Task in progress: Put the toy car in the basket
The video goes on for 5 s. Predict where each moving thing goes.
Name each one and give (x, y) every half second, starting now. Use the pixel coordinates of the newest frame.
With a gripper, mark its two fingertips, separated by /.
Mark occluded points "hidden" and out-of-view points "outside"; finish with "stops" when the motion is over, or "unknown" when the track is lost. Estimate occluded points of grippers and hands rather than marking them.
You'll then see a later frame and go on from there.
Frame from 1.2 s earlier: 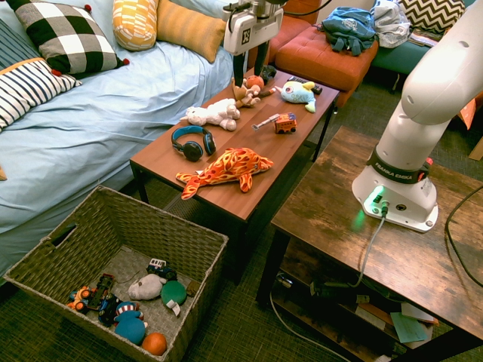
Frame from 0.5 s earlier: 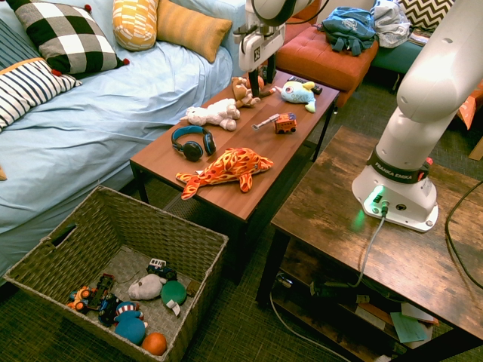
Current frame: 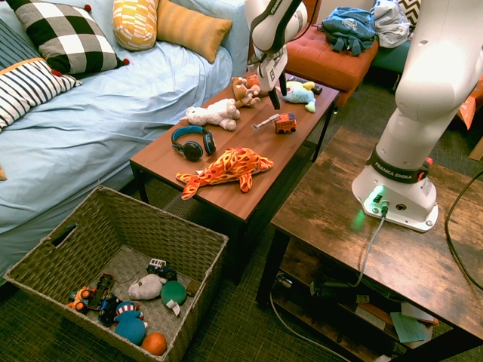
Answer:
red toy fire truck with ladder: (281, 123) (281, 123) (281, 123) (281, 122) (281, 122) (286, 115) (267, 107) (227, 115) (185, 125) (158, 151) (152, 214)
robot gripper: (277, 109)/(285, 95) (277, 118)/(283, 105) (276, 124)/(281, 112) (276, 125)/(281, 114) (278, 123)/(282, 115) (284, 116)/(287, 108) (266, 108)/(270, 98) (224, 117)/(229, 103) (180, 128)/(185, 111) (155, 156)/(159, 137) (139, 164)/(145, 140)

